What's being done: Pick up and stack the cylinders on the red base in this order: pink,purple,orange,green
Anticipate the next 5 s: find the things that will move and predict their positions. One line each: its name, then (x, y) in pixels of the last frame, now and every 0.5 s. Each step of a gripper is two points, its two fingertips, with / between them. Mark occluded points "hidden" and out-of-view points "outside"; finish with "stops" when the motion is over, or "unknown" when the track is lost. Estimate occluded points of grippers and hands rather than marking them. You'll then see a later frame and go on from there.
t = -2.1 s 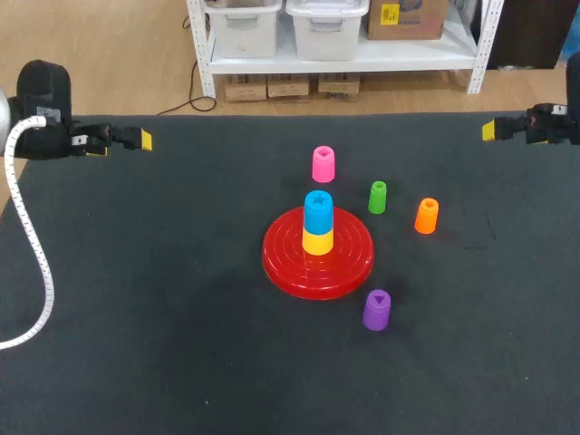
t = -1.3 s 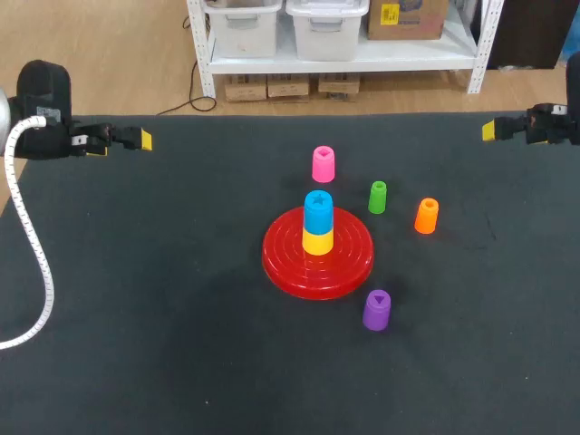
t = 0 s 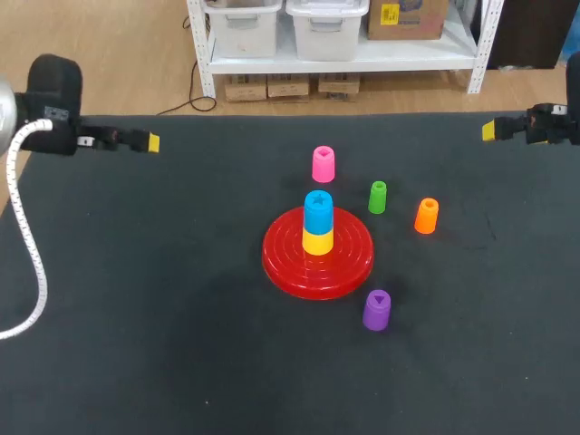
robot's left gripper: (111, 141)/(154, 145) (129, 141)/(161, 170) (133, 146)/(142, 190) stops
robot's right gripper: (487, 135)/(528, 138) (487, 135)/(528, 138) (487, 135)/(528, 138) (487, 135)/(528, 138) (487, 135)/(528, 138) (487, 135)/(528, 138) (469, 133)/(510, 131) (364, 136)/(409, 119) (318, 157)/(358, 133) (309, 153)/(348, 132) (311, 164)/(350, 143)

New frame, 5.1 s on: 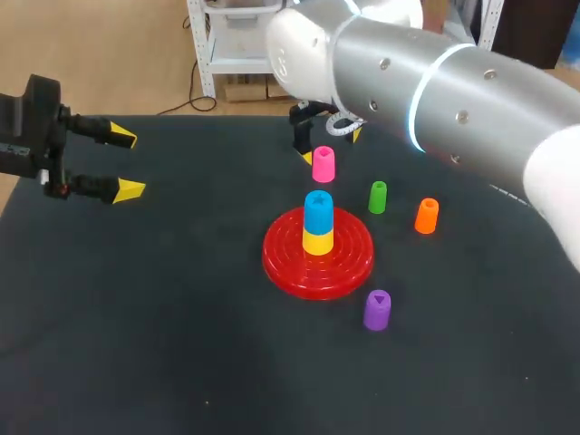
pink cylinder: (324, 164) (324, 164) (324, 164) (328, 155) (322, 150) (318, 154) (328, 181) (318, 179) (321, 182) (321, 185) (319, 189)
robot's right gripper: (310, 162)/(349, 142) (305, 164)/(341, 145) (313, 163)/(338, 150) (321, 156)/(336, 148) (322, 112)/(338, 104) (309, 154)/(323, 143) (324, 178)/(338, 166) (314, 174)/(328, 162) (315, 175)/(328, 162) (318, 183)/(331, 169) (317, 186)/(330, 172)

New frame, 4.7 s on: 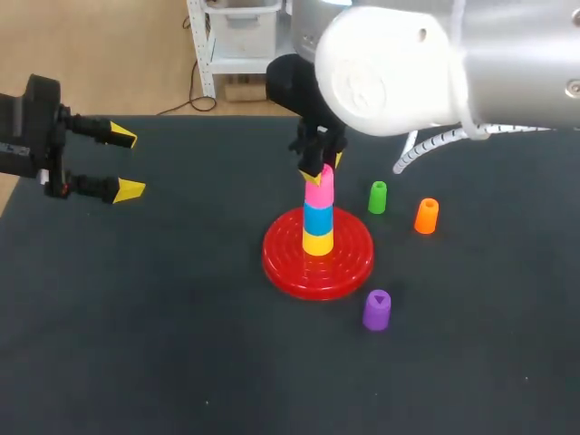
purple cylinder: (377, 310) (377, 310) (377, 310) (377, 310) (377, 310) (377, 310) (377, 310) (377, 310) (377, 310) (377, 310) (387, 279)
robot's right gripper: (316, 182)/(329, 168) (314, 188)/(327, 174) (314, 191)/(328, 177) (318, 170)/(350, 138) (363, 188)/(398, 152) (375, 259)/(397, 215) (377, 265)/(398, 219) (384, 313)/(401, 265) (371, 319)/(388, 273) (374, 317)/(388, 281) (384, 291)/(391, 276)

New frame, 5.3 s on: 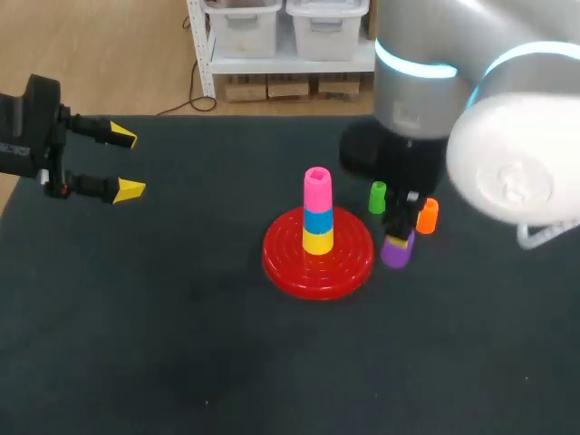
purple cylinder: (398, 247) (355, 196) (318, 156) (315, 159) (318, 162) (319, 165) stops
robot's right gripper: (401, 241)/(409, 225) (365, 144)/(372, 126) (316, 152)/(322, 135) (312, 149)/(318, 133) (319, 156)/(325, 141) (318, 164)/(324, 148) (320, 162)/(327, 147) (310, 157)/(320, 139) (375, 135)/(410, 93) (430, 188)/(469, 159) (418, 199)/(454, 169)

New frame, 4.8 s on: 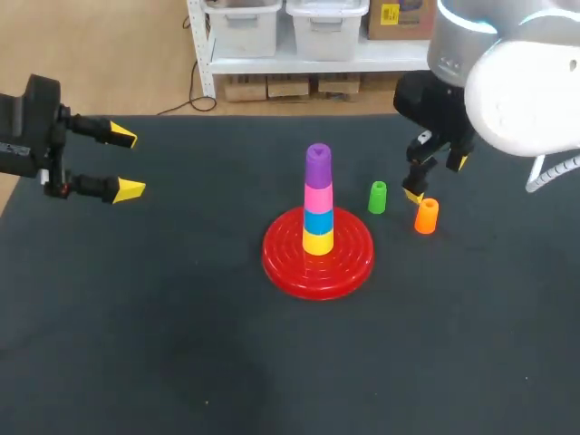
orange cylinder: (427, 216) (427, 216) (427, 216) (427, 216) (427, 216) (429, 218) (431, 180) (383, 129) (338, 121) (319, 131) (318, 134)
robot's right gripper: (417, 199)/(452, 169) (419, 200)/(455, 170) (419, 205)/(456, 178) (413, 216)/(448, 189) (417, 217)/(443, 200) (426, 211)/(437, 204) (431, 181)/(443, 172) (385, 114)/(394, 104) (329, 113)/(337, 101) (312, 124)/(320, 112) (312, 126)/(320, 115)

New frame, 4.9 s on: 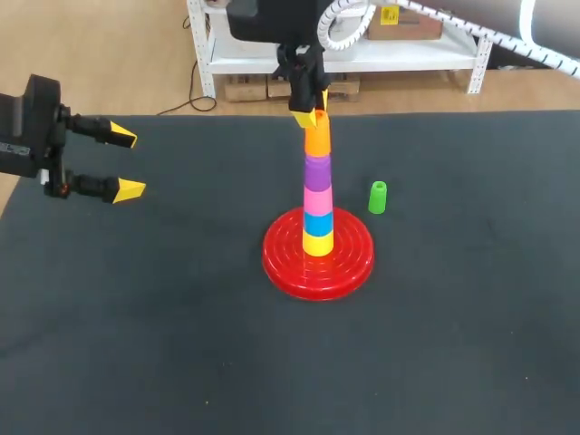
orange cylinder: (317, 133) (320, 137) stops
green cylinder: (378, 198) (378, 198) (378, 198) (378, 198) (378, 198) (378, 198) (378, 198) (378, 198) (378, 198) (378, 198) (387, 138)
robot's right gripper: (311, 126)/(318, 114) (315, 128)/(322, 117) (320, 133)/(326, 122) (305, 129)/(317, 113) (374, 90)/(414, 67) (381, 169)/(419, 150) (374, 195)/(411, 171) (366, 201)/(403, 178) (369, 198)/(390, 186) (375, 194)/(386, 188) (384, 133)/(395, 126)

